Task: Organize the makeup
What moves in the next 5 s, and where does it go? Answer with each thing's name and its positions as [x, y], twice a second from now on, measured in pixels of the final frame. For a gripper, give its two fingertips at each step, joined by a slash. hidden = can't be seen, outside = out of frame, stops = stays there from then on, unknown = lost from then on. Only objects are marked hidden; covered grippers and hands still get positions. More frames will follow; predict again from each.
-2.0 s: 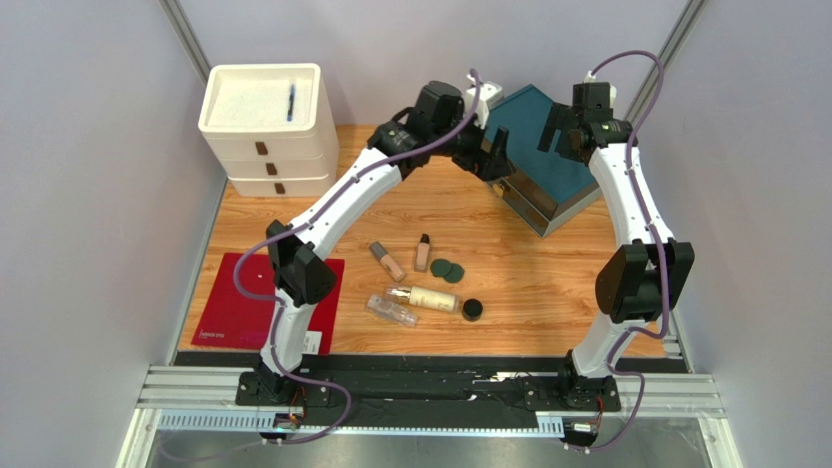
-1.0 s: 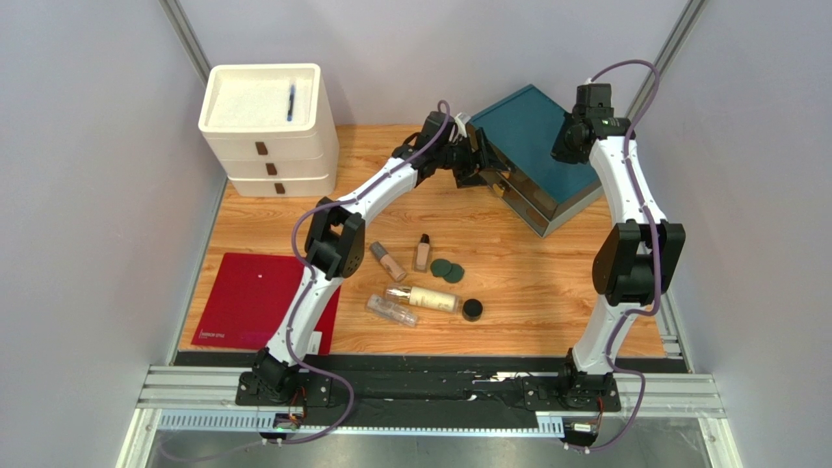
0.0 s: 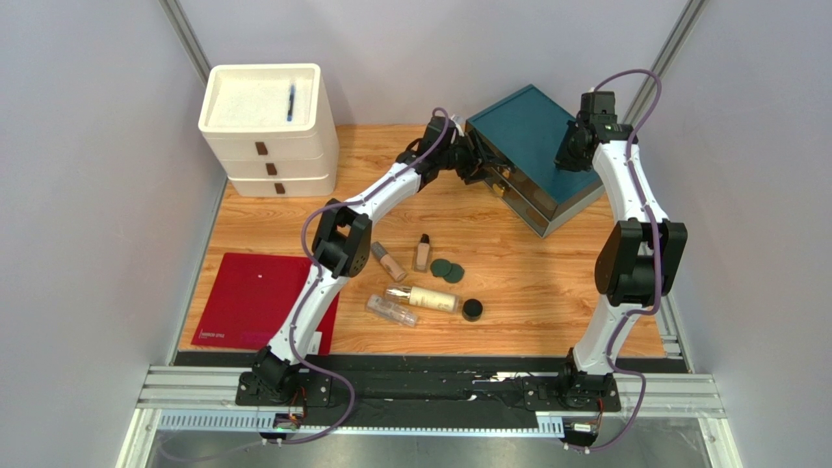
transparent drawer with gold knob: [512, 172] [512, 172] [510, 174] [504, 178] [502, 179] [502, 179] [502, 179] [502, 179] [501, 182] [497, 184] [494, 185]
robot's left gripper: [494, 175]/[506, 164] [501, 171]/[506, 166] [496, 174]/[501, 170] [465, 192]/[466, 192] [442, 213]/[452, 209] [465, 156]/[480, 151] [474, 163]/[486, 159] [478, 167]/[486, 164] [476, 171]/[483, 168] [457, 178]/[471, 174] [441, 187]/[459, 185]

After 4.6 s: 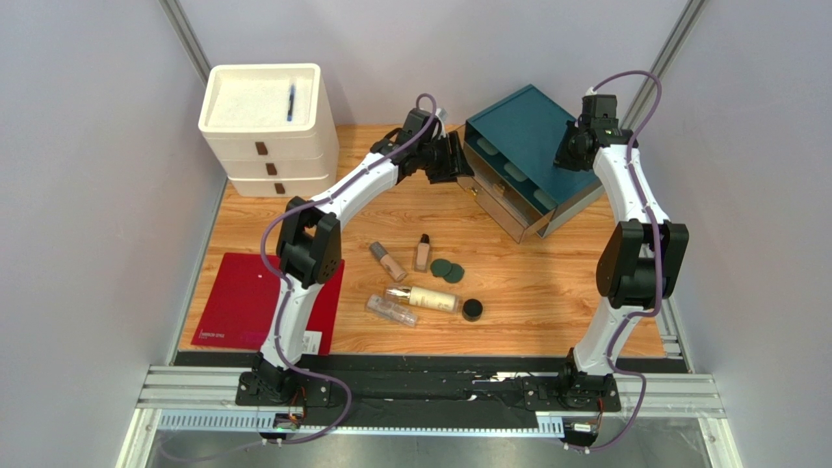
foundation bottle with black cap: [422, 252] [422, 252] [422, 252] [416, 244] [432, 208] [466, 167] [483, 165] [499, 174] stops
robot's left gripper: [457, 179]/[472, 174] [429, 205]/[447, 203] [418, 255]/[437, 258] [414, 255]/[424, 257] [448, 173]/[458, 175] [474, 157]/[483, 154] [474, 155]/[487, 149] [462, 156]/[476, 152] [402, 229]/[421, 224] [380, 267]/[399, 258] [396, 261]/[400, 259]

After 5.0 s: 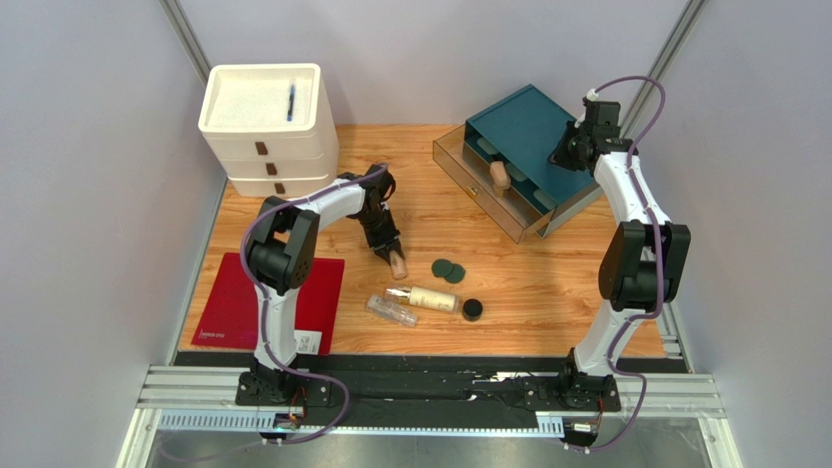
foundation tube with grey cap: [395, 259] [523, 231] [538, 242] stops
robot's left gripper: [396, 261]/[400, 259] [414, 214]/[414, 214] [422, 211]/[429, 208] [418, 205]/[430, 204] [417, 225]/[428, 225] [414, 239]/[425, 240] [411, 243]/[422, 244] stops
robot's right gripper: [550, 162]/[550, 162] [550, 162]/[550, 162] [550, 162]/[550, 162] [545, 172]/[548, 173] [541, 208]/[570, 210] [541, 247]/[569, 249] [532, 246]/[557, 252] [534, 238]/[559, 247] [532, 245]/[555, 254] [530, 244]/[551, 255] [562, 231]/[570, 237]

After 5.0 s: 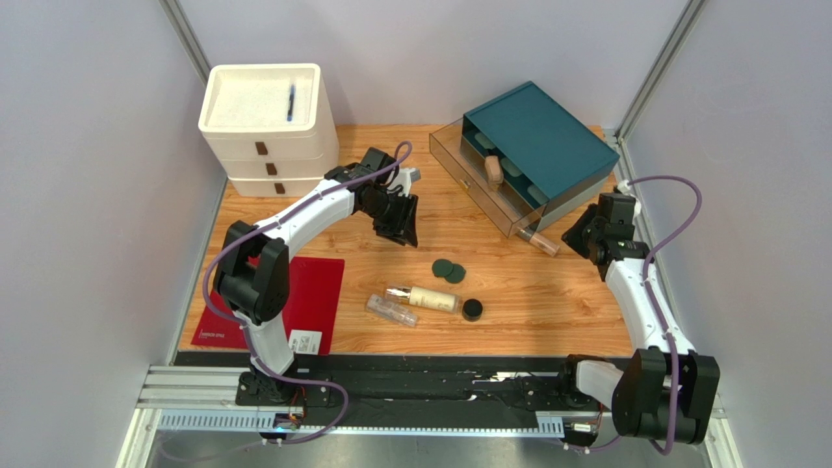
foundation tube with grey cap: [538, 242] [538, 242] [528, 250] [509, 265] [477, 290] [470, 296] [473, 295] [472, 297] [476, 293] [481, 273] [481, 204]
robot's right gripper: [564, 235]/[569, 238] [561, 242]/[561, 242] [551, 242]/[551, 242] [524, 255]/[524, 255] [542, 241]/[542, 242] [496, 266]/[509, 269] [455, 283]/[470, 279] [455, 285]/[469, 279] [463, 281]/[468, 279] [470, 258]/[477, 255] [473, 171]/[481, 169]

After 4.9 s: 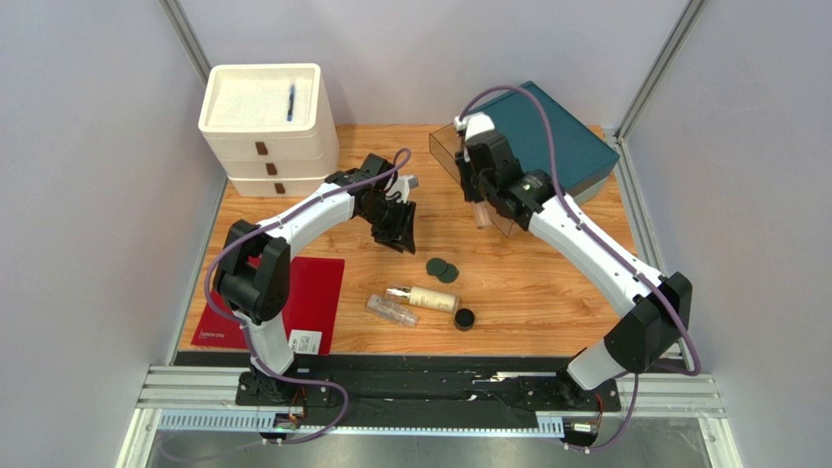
foundation tube with grey cap: [478, 208] [495, 179] [494, 186] [494, 197] stops
cream bottle with gold pump: [422, 299] [422, 299] [422, 299] [422, 299] [422, 299] [422, 299] [422, 299] [424, 297] [427, 287] [428, 277] [434, 236]
dark green round puff: [435, 266] [435, 266] [435, 266] [435, 266] [435, 266] [435, 266] hidden hidden [399, 222] [392, 213] [390, 211]
robot's left gripper: [404, 250]/[414, 252] [404, 251]/[414, 252] [404, 244]/[414, 246] [402, 238]/[412, 239] [392, 234]/[403, 237] [395, 254]/[411, 270] [420, 280]/[430, 306] [414, 283]/[425, 310] [418, 285]/[423, 297] [418, 277]/[424, 290] [428, 233]/[436, 247]
robot's right gripper: [469, 183]/[477, 180] [488, 158]/[495, 156] [487, 171]/[494, 169] [483, 176]/[496, 172] [523, 136]/[528, 136] [563, 158]/[563, 158] [556, 160]/[556, 160] [552, 158]/[552, 158] stops

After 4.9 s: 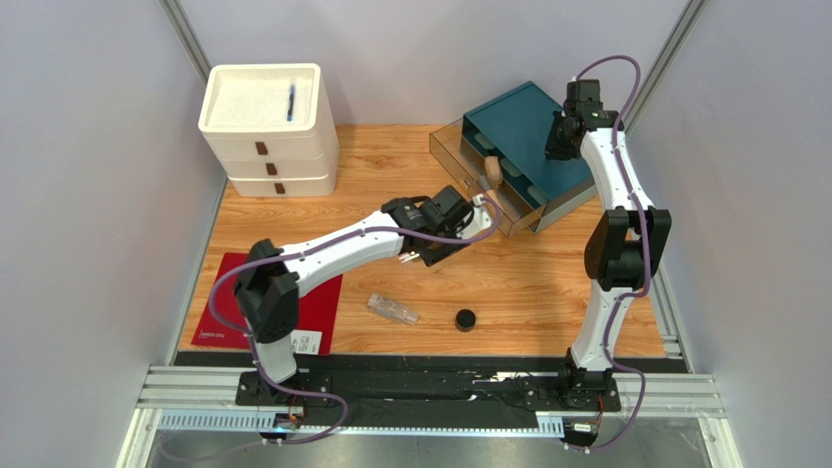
cream bottle with gold pump: [432, 244] [450, 180] [481, 157] [479, 154] [478, 155] stops
robot's left gripper: [428, 241]/[435, 255] [445, 181]/[459, 189] [486, 161]/[499, 156] [475, 159]/[485, 149] [474, 156]/[484, 145] [475, 133]/[490, 116] [433, 156]/[454, 146] [381, 245]/[410, 252] [376, 286]/[404, 298] [371, 282]/[395, 308] [380, 289]/[397, 317]

